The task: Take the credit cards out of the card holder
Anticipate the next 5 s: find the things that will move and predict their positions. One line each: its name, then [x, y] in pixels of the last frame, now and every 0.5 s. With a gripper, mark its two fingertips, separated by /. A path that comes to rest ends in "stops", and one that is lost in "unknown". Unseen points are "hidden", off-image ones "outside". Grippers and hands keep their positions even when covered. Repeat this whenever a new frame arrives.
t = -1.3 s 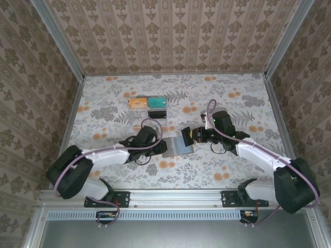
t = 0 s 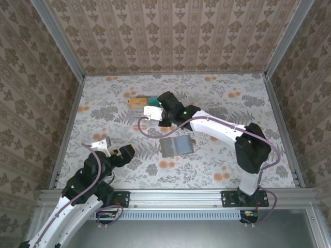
black credit card: [165, 122] [164, 122] [164, 122] [163, 119] [161, 115] [158, 113] [159, 115] [158, 113] stops
robot's left gripper: [117, 150]/[131, 146] [116, 153]/[130, 148] [115, 153]/[130, 148] [115, 153]/[130, 149] [115, 154]/[130, 149] [116, 154]/[131, 149] [116, 154]/[131, 149] [117, 154]/[131, 149] [117, 154]/[132, 149] [122, 152]/[138, 147] [105, 136]/[124, 129]
robot's right gripper: [157, 114]/[157, 114] [155, 115]/[155, 115] [158, 114]/[158, 114] [158, 114]/[158, 110] [159, 108]/[159, 104] [156, 112]/[157, 104] [158, 116]/[160, 107] [159, 109]/[161, 102] [161, 111]/[165, 103] [174, 115]/[189, 104] [211, 118]/[231, 115]

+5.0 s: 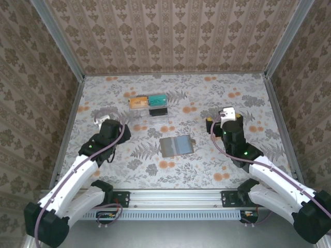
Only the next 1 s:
robot's left gripper: [104, 136]/[123, 129] [91, 125]/[110, 121] [93, 123]/[111, 120]
robot's right gripper: [211, 118]/[232, 115] [226, 114]/[245, 115] [222, 114]/[240, 114]

